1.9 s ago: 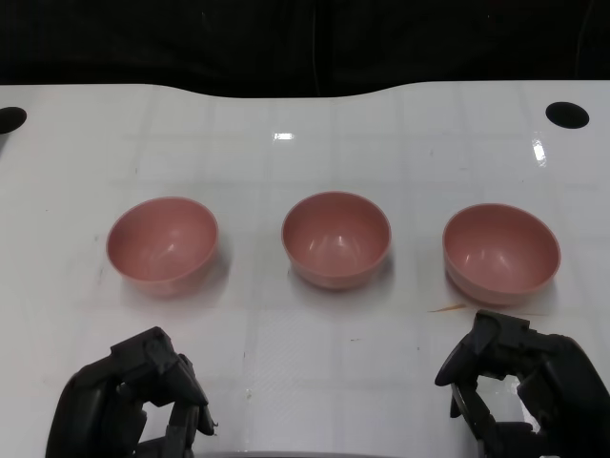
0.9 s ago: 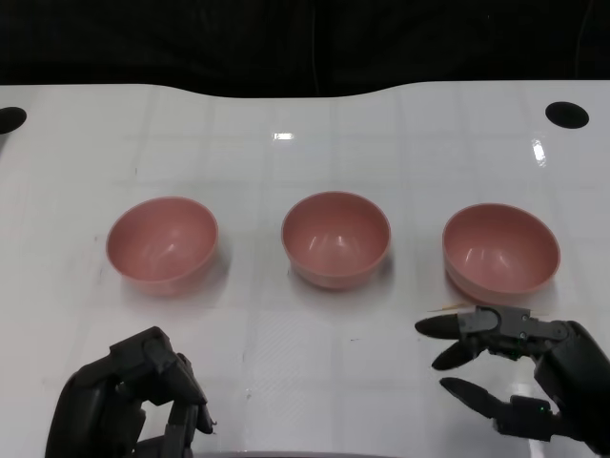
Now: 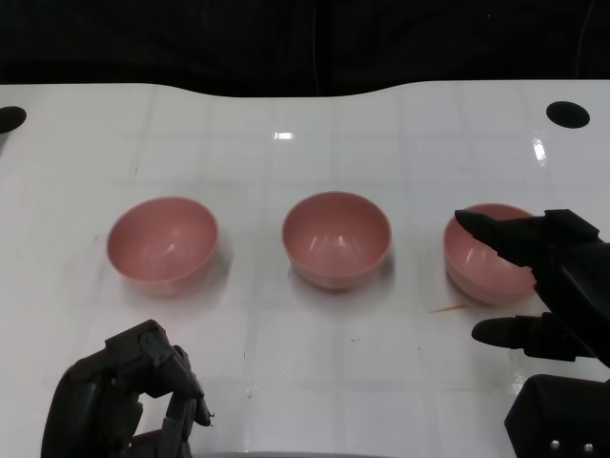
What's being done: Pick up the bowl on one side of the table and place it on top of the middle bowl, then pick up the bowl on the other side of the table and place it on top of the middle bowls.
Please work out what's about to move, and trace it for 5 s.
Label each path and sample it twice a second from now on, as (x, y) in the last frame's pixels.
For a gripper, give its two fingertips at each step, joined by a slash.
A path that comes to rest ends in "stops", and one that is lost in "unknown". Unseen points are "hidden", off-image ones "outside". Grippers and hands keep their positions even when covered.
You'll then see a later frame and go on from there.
pink bowl: (501, 253) (501, 253) (502, 252) (501, 249) (480, 221) (421, 177) (356, 175) (335, 210) (336, 235) (333, 232) (333, 229)
left gripper: (187, 380)/(203, 397) (189, 381)/(205, 398) (192, 384)/(208, 402) (194, 387)/(210, 405) (196, 387)/(212, 405) (198, 387)/(215, 405) (201, 389)/(219, 407) (207, 395)/(224, 413) (210, 398)/(227, 417) (208, 398)/(225, 416) (206, 395)/(223, 413)
right gripper: (472, 333)/(455, 214) (473, 331)/(451, 226) (482, 326)/(460, 240) (486, 314)/(470, 254) (464, 280)/(459, 242) (411, 241)/(410, 204) (354, 242)/(350, 204) (338, 272)/(325, 231) (341, 290)/(316, 242) (330, 290)/(302, 236) (325, 293)/(295, 224)

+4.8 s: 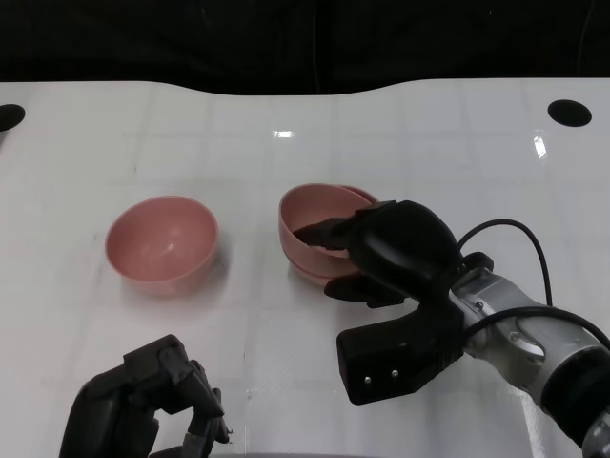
left gripper: (207, 397)/(224, 415) (204, 392)/(221, 410) (206, 390)/(224, 407) (205, 391)/(223, 408) (204, 392)/(221, 408) (198, 384)/(209, 399) (216, 360)/(227, 300) (203, 333)/(210, 265) (190, 306)/(193, 231) (175, 297)/(191, 243) (189, 295)/(197, 260)
right gripper: (324, 290)/(294, 233) (327, 297)/(296, 210) (358, 333)/(327, 234) (395, 354)/(366, 302) (425, 377)/(396, 371) (464, 387)/(431, 399) (471, 385)/(443, 398) (470, 388)/(442, 402) (468, 391)/(440, 407) (466, 392)/(437, 408) (463, 393)/(435, 410)

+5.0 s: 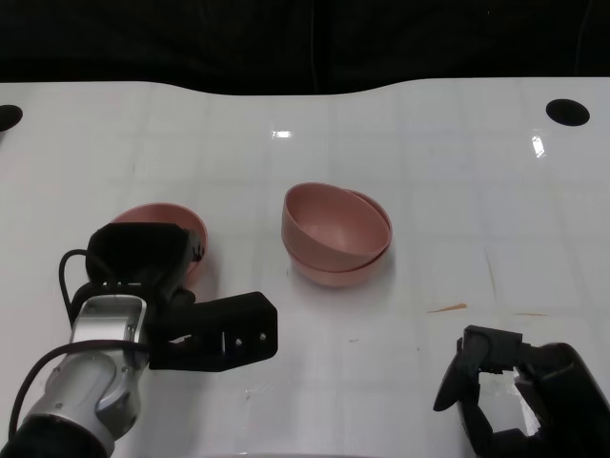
pink bowl: (154, 251) (152, 217) (233, 169) (286, 139) (344, 150) (343, 179) (341, 208) (340, 215) stops
left gripper: (189, 295)/(197, 260) (189, 269)/(193, 239) (206, 215)/(209, 198) (247, 188)/(254, 180) (287, 180)/(299, 173) (295, 212)/(310, 197) (303, 245)/(321, 222) (288, 266)/(306, 219) (266, 285)/(284, 208) (248, 317)/(263, 258) (199, 350)/(237, 350)
right gripper: (463, 393)/(435, 410) (462, 392)/(434, 408) (461, 389)/(432, 405) (459, 390)/(430, 407) (455, 391)/(426, 409) (453, 392)/(425, 410) (452, 392)/(423, 411) (451, 392)/(423, 410) stops

